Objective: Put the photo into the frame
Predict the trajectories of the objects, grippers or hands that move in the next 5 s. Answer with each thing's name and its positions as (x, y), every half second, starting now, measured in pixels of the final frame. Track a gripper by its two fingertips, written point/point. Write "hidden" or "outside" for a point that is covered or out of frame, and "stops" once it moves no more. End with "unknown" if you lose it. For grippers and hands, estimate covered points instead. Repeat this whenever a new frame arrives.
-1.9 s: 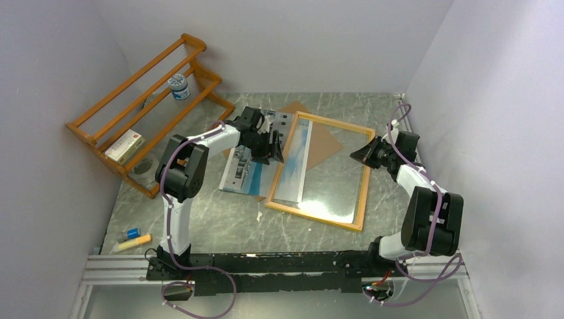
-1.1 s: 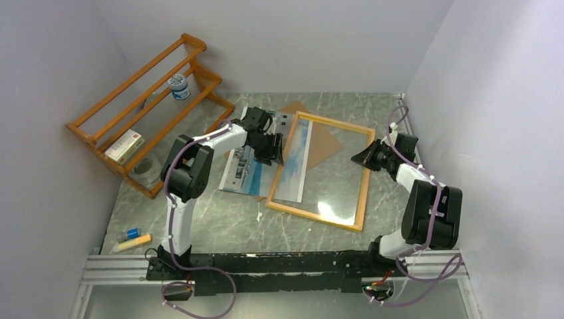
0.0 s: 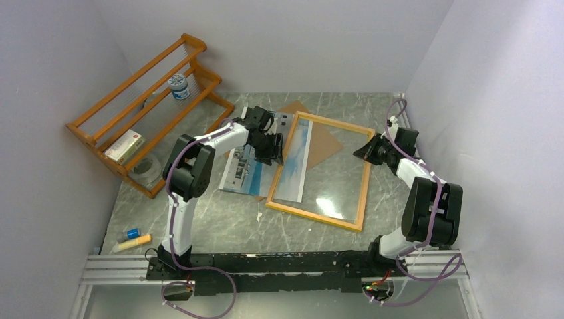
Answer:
robot's left gripper: (271, 165)/(283, 165) (272, 165)/(282, 165) (272, 165)/(284, 165) (269, 165)/(283, 164) (269, 165)/(282, 165) (268, 165)/(284, 164) (268, 166)/(283, 165) (275, 171)/(288, 169) (269, 172)/(287, 171) (218, 165)/(236, 161) (221, 174)/(234, 166)
robot's right gripper: (355, 153)/(355, 153) (353, 152)/(355, 153) (350, 153)/(356, 157) (346, 152)/(357, 160) (345, 152)/(356, 159) (347, 146)/(364, 156) (357, 152)/(376, 162) (350, 169)/(367, 180) (359, 161)/(376, 173) (362, 155)/(379, 169) (345, 163)/(362, 175)

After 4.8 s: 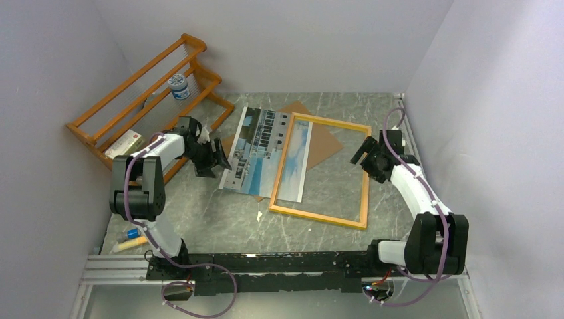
printed photo with white back: (267, 153) (268, 153) (268, 153) (269, 153) (248, 136) (225, 117) (247, 127) (258, 138) (264, 147) stops
robot's left gripper: (216, 176)/(231, 168) (220, 179)/(234, 169) (231, 175)/(241, 165) (237, 166)/(237, 166) (217, 139)/(217, 139) (213, 120)/(213, 120) (242, 130)/(242, 130) (254, 140)/(254, 140) (263, 155)/(263, 155) (264, 156)/(264, 156) (265, 157)/(269, 162)
robot's right gripper: (353, 162)/(370, 174) (343, 162)/(360, 174) (342, 159)/(359, 172) (343, 158)/(359, 171) (343, 156)/(360, 169) (335, 150)/(352, 162) (312, 128)/(327, 141) (301, 118)/(314, 133) (293, 110)/(301, 126) (288, 127)/(294, 137) (290, 141)/(290, 141)

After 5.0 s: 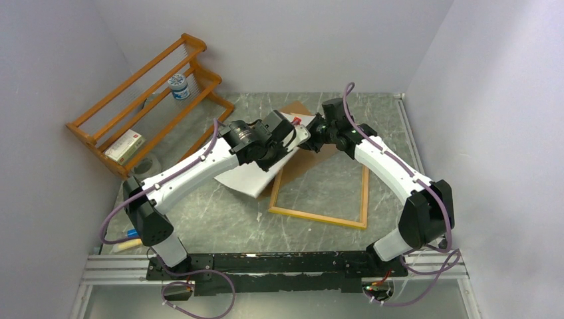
printed photo with white back: (264, 152) (256, 153) (252, 154) (252, 154) (252, 154) (251, 153) (249, 152) (248, 152) (257, 154) (300, 161) (318, 165)
robot's left gripper: (266, 158)/(269, 163) (257, 158)/(272, 172) (235, 160)/(253, 162) (235, 163)/(252, 163) (235, 166)/(252, 166) (235, 166)/(251, 166) (235, 166)/(251, 166) (235, 166)/(251, 166) (237, 160)/(256, 159) (245, 156)/(264, 153) (247, 160)/(265, 157)
robot's right gripper: (291, 141)/(291, 141) (295, 151)/(300, 156) (291, 156)/(302, 166) (286, 151)/(297, 160) (282, 150)/(293, 158) (279, 151)/(289, 159) (276, 149)/(282, 153) (274, 148)/(275, 150) (286, 153)/(286, 153) (332, 162)/(332, 162) (352, 159)/(352, 159)

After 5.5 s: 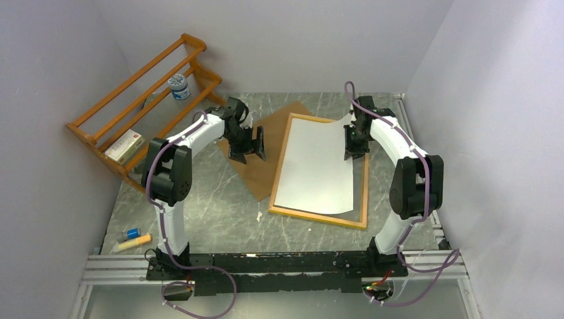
printed photo with white back: (317, 166) (323, 168) (323, 168) (323, 168) (323, 168) (324, 169) (342, 174) (355, 179) (363, 181) stops
wooden picture frame: (324, 169) (324, 169) (324, 169) (324, 169) (324, 169) (326, 170) (342, 175) (356, 180) (363, 182) stops
brown backing board: (279, 148) (279, 148) (279, 148) (279, 148) (279, 148) (279, 148) (288, 153) (296, 155) (300, 157) stops
robot's left gripper: (247, 163)/(266, 160) (248, 163)/(266, 160) (243, 149)/(263, 148) (238, 126)/(257, 127) (237, 124)/(256, 126) (238, 132)/(254, 133) (238, 132)/(254, 133) (249, 137)/(262, 136) (254, 142)/(266, 140) (255, 147)/(262, 146) (263, 148)/(267, 148)
robot's right gripper: (346, 159)/(350, 159) (355, 158)/(374, 160) (331, 152)/(346, 159) (264, 150)/(276, 157) (262, 147)/(273, 152) (269, 146)/(282, 151) (284, 148)/(300, 155) (294, 151)/(314, 161) (301, 152)/(320, 163) stops

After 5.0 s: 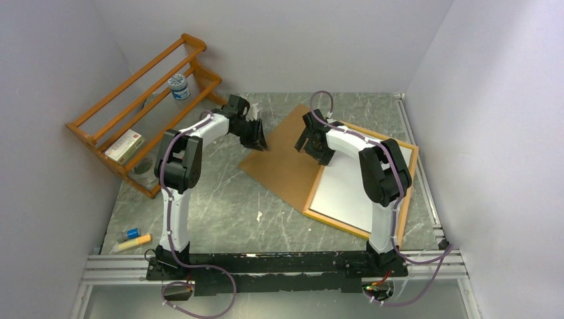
printed photo with white back: (365, 182) (366, 182) (371, 183) (379, 187) (381, 190) (383, 193) (368, 170) (352, 146) stops
wooden picture frame: (366, 182) (366, 182) (371, 184) (379, 188) (381, 191) (383, 194) (368, 171) (352, 147) stops
brown backing board: (300, 157) (300, 157) (300, 157) (300, 157) (300, 157) (300, 157) (283, 155) (264, 152) (260, 153) stops
robot's left gripper: (263, 149)/(268, 149) (263, 156)/(267, 156) (263, 156)/(266, 156) (263, 156)/(266, 156) (258, 151)/(267, 149) (248, 141)/(263, 139) (246, 154)/(255, 152) (222, 172)/(234, 170) (211, 174)/(230, 170) (216, 173)/(229, 168) (219, 176)/(231, 171)
robot's right gripper: (301, 152)/(319, 163) (302, 150)/(321, 163) (311, 151)/(329, 165) (317, 155)/(334, 169) (319, 158)/(336, 173) (317, 161)/(335, 175) (309, 158)/(327, 166) (285, 146)/(302, 152) (278, 150)/(296, 155) (279, 150)/(296, 156) (283, 149)/(299, 154)

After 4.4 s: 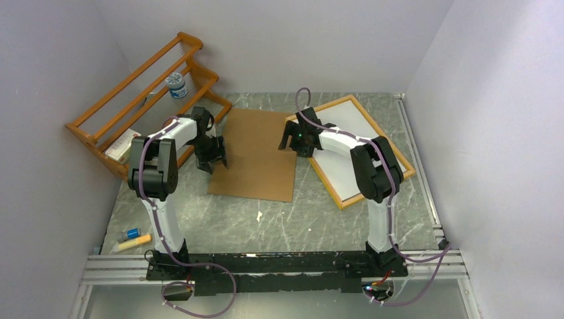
printed photo with white back: (348, 146) (348, 146) (349, 146) (350, 145) (359, 143) (362, 143) (362, 143) (365, 140) stops
wooden picture frame: (348, 147) (348, 147) (349, 147) (350, 146) (359, 144) (362, 144) (362, 144) (365, 141) stops
brown backing board: (256, 154) (260, 156) (262, 156) (264, 156) (273, 149) (276, 147) stops
robot's left gripper: (215, 173)/(229, 168) (218, 174)/(230, 169) (214, 184)/(229, 179) (213, 184)/(226, 180) (213, 185)/(226, 181) (229, 162)/(238, 159) (244, 167)/(252, 165) stops
robot's right gripper: (279, 150)/(296, 156) (283, 149)/(298, 154) (286, 151)/(303, 153) (281, 138)/(296, 139) (292, 130)/(310, 131) (291, 130)/(308, 130) (292, 128)/(310, 129) (296, 128)/(313, 129) (314, 126)/(328, 124) (317, 134)/(325, 132) (318, 136)/(322, 135)

